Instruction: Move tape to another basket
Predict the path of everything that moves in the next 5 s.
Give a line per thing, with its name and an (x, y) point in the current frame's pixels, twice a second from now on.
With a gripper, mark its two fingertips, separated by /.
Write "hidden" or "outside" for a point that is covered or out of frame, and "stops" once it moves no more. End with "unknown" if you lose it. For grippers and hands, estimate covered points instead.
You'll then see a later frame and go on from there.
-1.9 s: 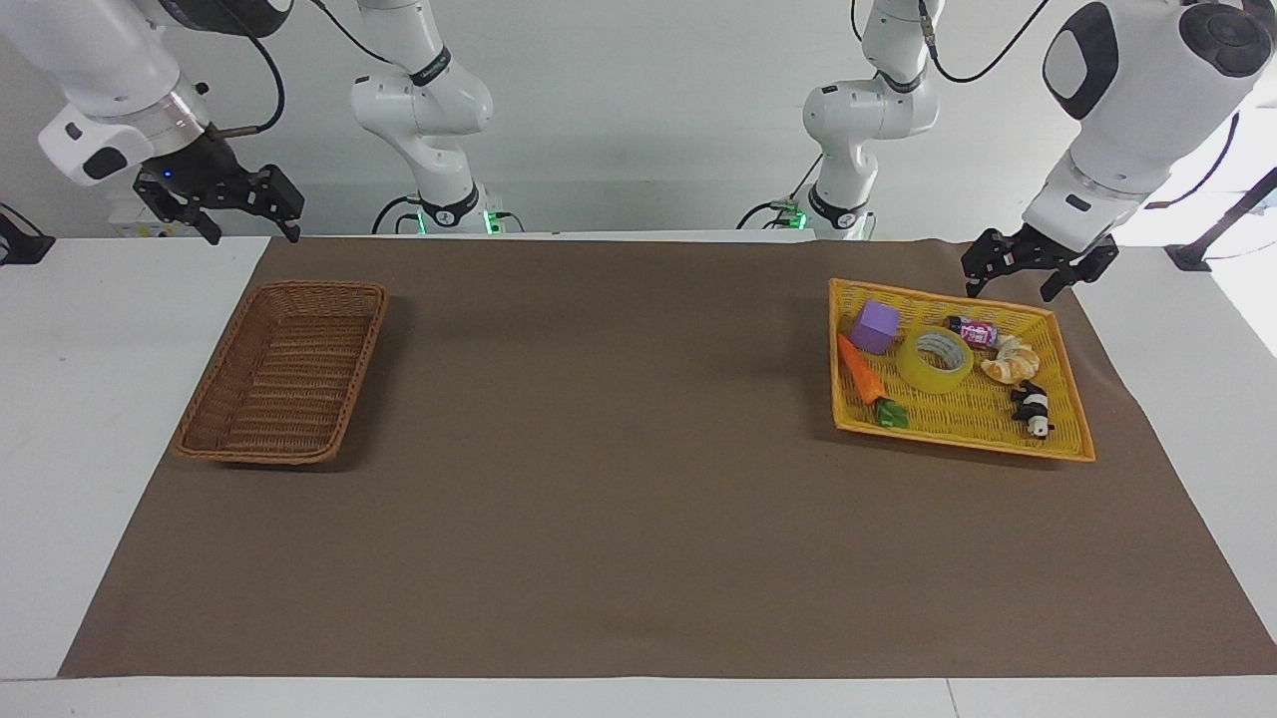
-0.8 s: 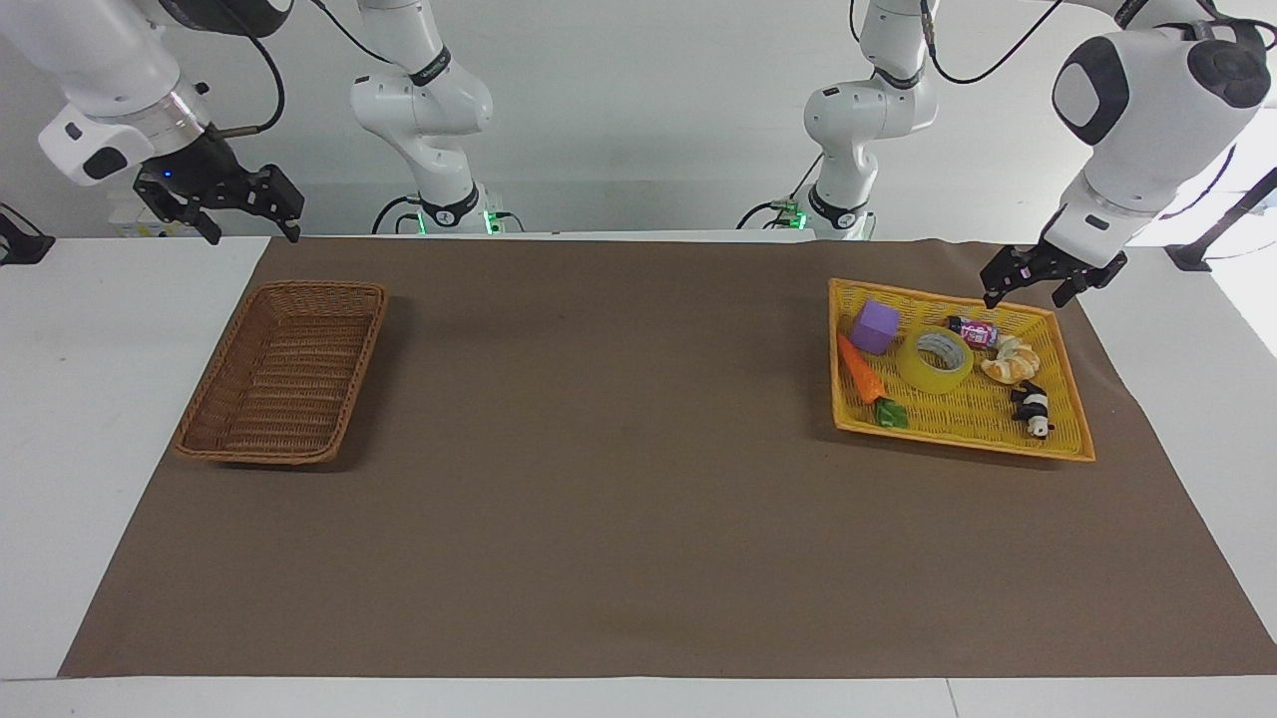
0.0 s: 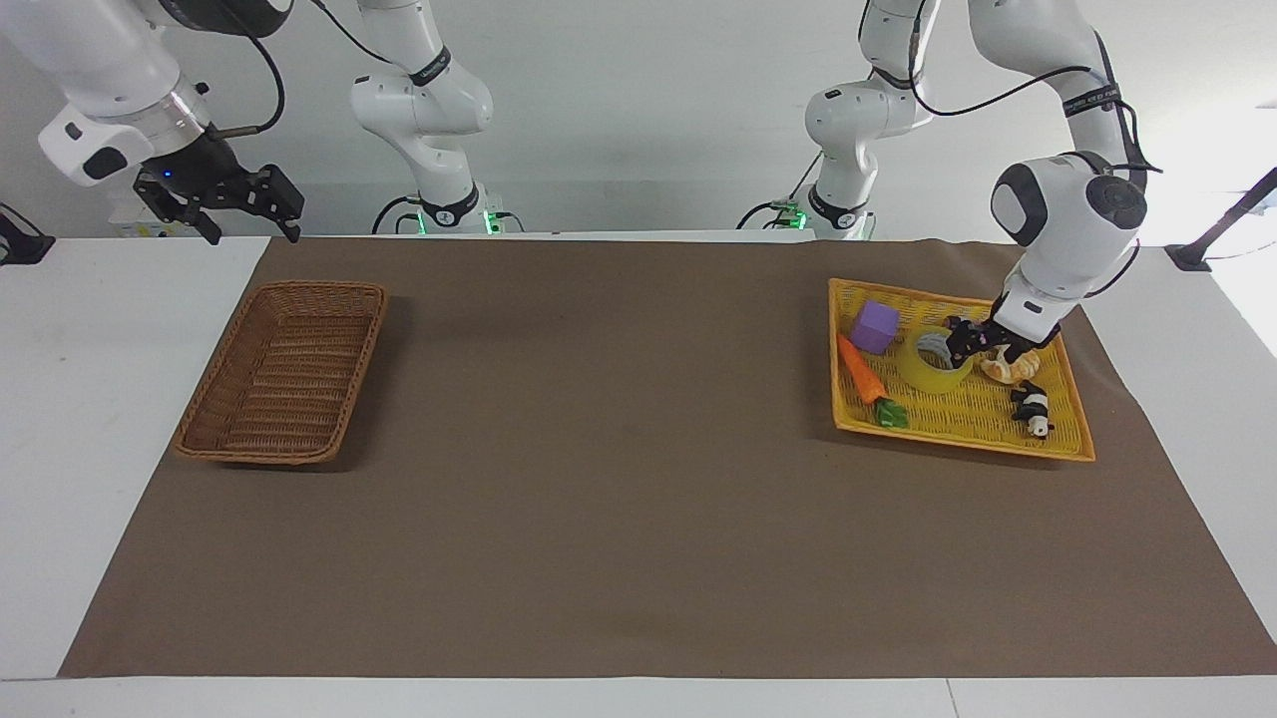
yellow tape roll: (934, 359) (934, 359) (934, 359) (934, 359) (934, 359) (934, 359) (934, 359) (930, 359) (939, 346) (816, 334) (698, 315)
robot's left gripper: (958, 365)/(1007, 360) (955, 362)/(997, 361) (950, 359)/(987, 358) (946, 361)/(982, 361) (946, 363)/(980, 363) (946, 364)/(980, 364) (940, 367)/(974, 367) (948, 367)/(960, 367) (957, 356)/(969, 356) (846, 343)/(858, 343) (716, 323)/(728, 322)
robot's right gripper: (219, 238)/(293, 236) (219, 238)/(293, 236) (219, 238)/(293, 236) (219, 238)/(293, 236) (219, 238)/(293, 236) (219, 238)/(293, 236) (219, 238)/(293, 236) (219, 238)/(293, 236) (219, 238)/(293, 236) (219, 238)/(293, 236) (250, 247)/(318, 234)

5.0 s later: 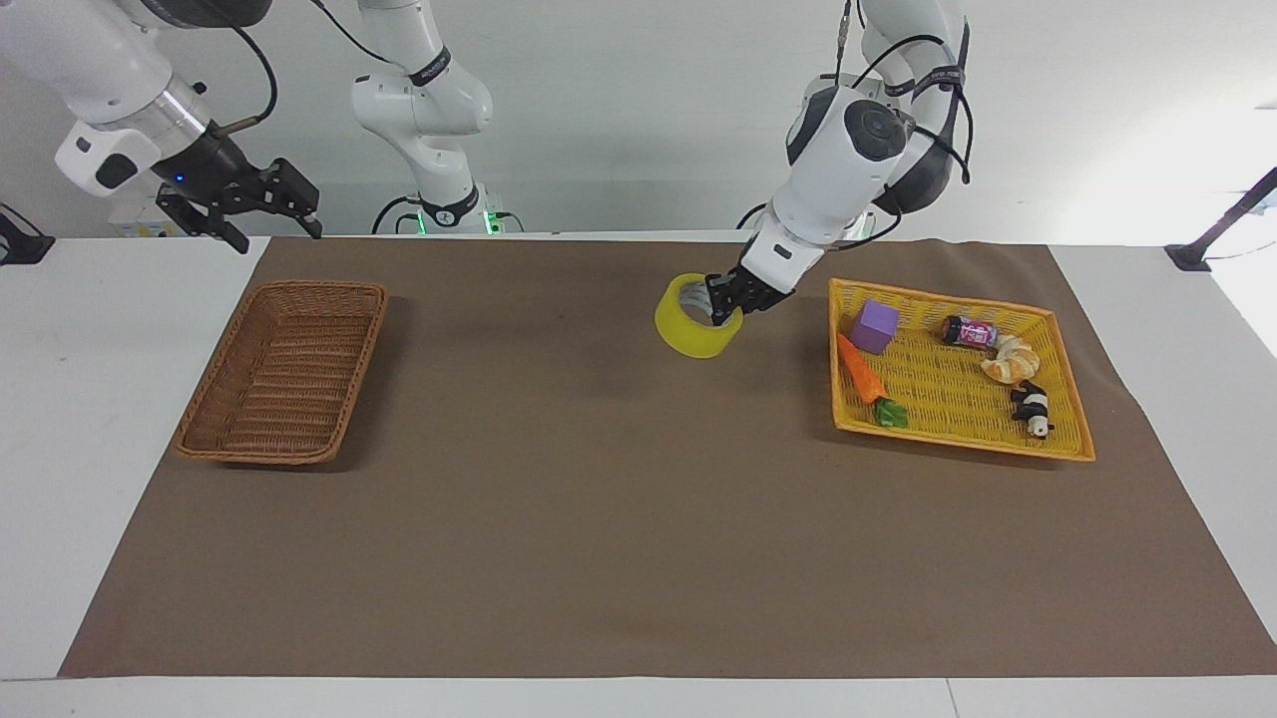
yellow tape roll: (698, 315) (702, 322) (702, 325) (702, 323) (702, 323) (702, 323) (702, 323) (701, 325) (669, 338) (440, 341) (334, 342)
robot's left gripper: (717, 324)/(729, 323) (720, 324)/(732, 323) (722, 333)/(734, 332) (721, 331)/(733, 330) (720, 330)/(732, 329) (721, 330)/(732, 329) (721, 330)/(733, 329) (719, 328)/(754, 325) (851, 330)/(903, 319) (976, 335)/(1034, 329) (980, 333)/(1038, 327)
robot's right gripper: (248, 247)/(317, 234) (366, 256)/(406, 220) (500, 292)/(532, 252) (603, 318)/(634, 283) (655, 325)/(687, 293) (663, 324)/(692, 295) (672, 322)/(691, 305) (670, 324)/(689, 307) (647, 336)/(665, 319) (442, 351)/(454, 334) (282, 323)/(292, 307)

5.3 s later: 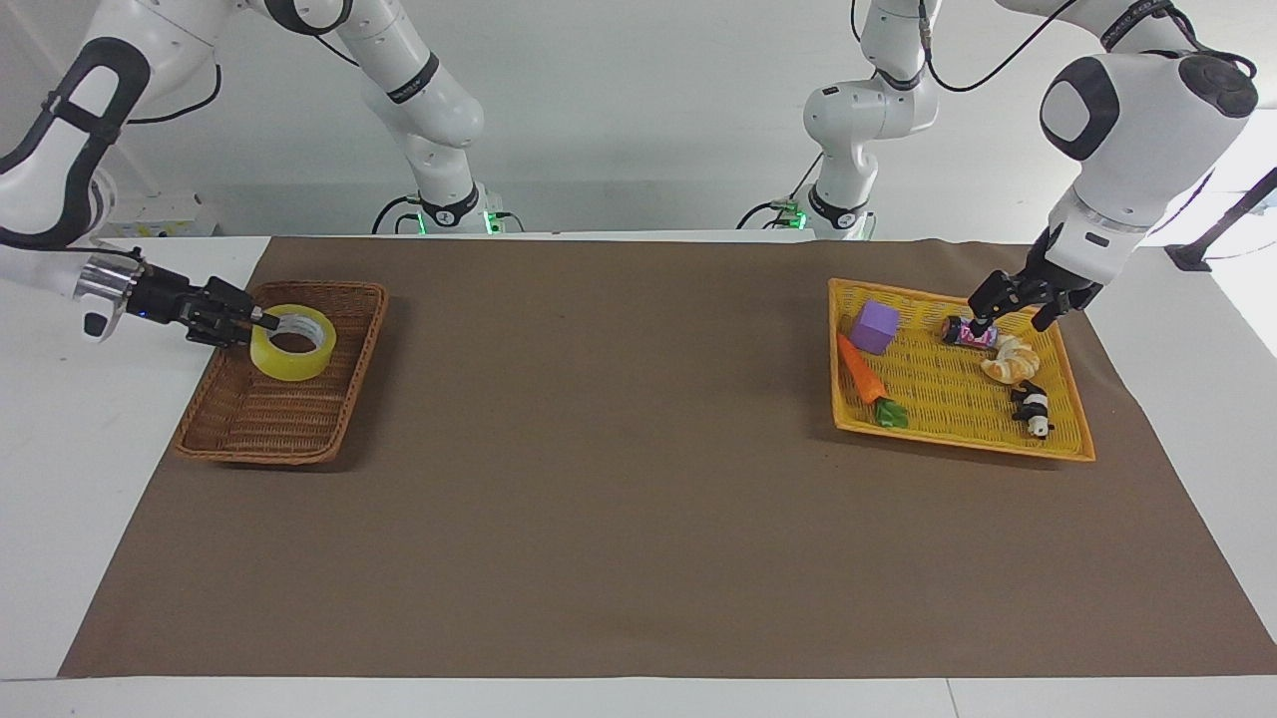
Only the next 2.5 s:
yellow tape roll: (293, 343) (299, 350) (300, 352) (294, 359) (289, 369) (289, 369)
robot's left gripper: (979, 332)/(1037, 326) (1004, 302)/(1066, 295) (981, 317)/(1043, 312) (983, 320)/(1045, 314) (989, 315)/(1052, 310) (994, 311)/(1058, 306)
robot's right gripper: (269, 342)/(278, 325) (272, 349)/(283, 334) (279, 351)/(291, 336) (256, 363)/(281, 335) (215, 368)/(259, 336) (179, 308)/(250, 291)

